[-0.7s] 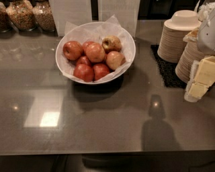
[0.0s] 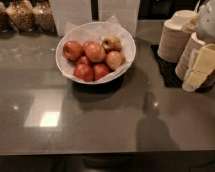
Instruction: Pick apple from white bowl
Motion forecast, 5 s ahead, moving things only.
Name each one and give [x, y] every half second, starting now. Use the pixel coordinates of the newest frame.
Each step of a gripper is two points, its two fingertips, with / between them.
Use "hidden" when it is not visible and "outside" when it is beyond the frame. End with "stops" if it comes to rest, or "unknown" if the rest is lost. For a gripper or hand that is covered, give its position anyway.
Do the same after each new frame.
robot gripper with yellow fingers: [188, 89]/[183, 29] [153, 61]/[152, 14] [119, 34]/[120, 0] [107, 23]/[110, 0] [101, 20]/[104, 0] [98, 10]/[102, 0] [99, 11]/[103, 0] [103, 18]/[105, 0] [106, 25]/[107, 0] [109, 31]/[107, 0] [104, 37]/[102, 3]

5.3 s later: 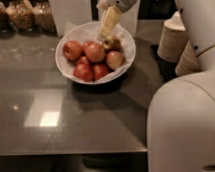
robot gripper with yellow fingers: [101, 39]/[98, 6] [92, 50]/[90, 20] [87, 54]/[86, 25] [86, 57]/[86, 27] [87, 61]/[90, 30] [89, 63]/[92, 33] [88, 62]/[91, 38] [86, 60]/[89, 44] [86, 58]/[88, 49] [77, 33]/[78, 28] [73, 9]/[72, 6]

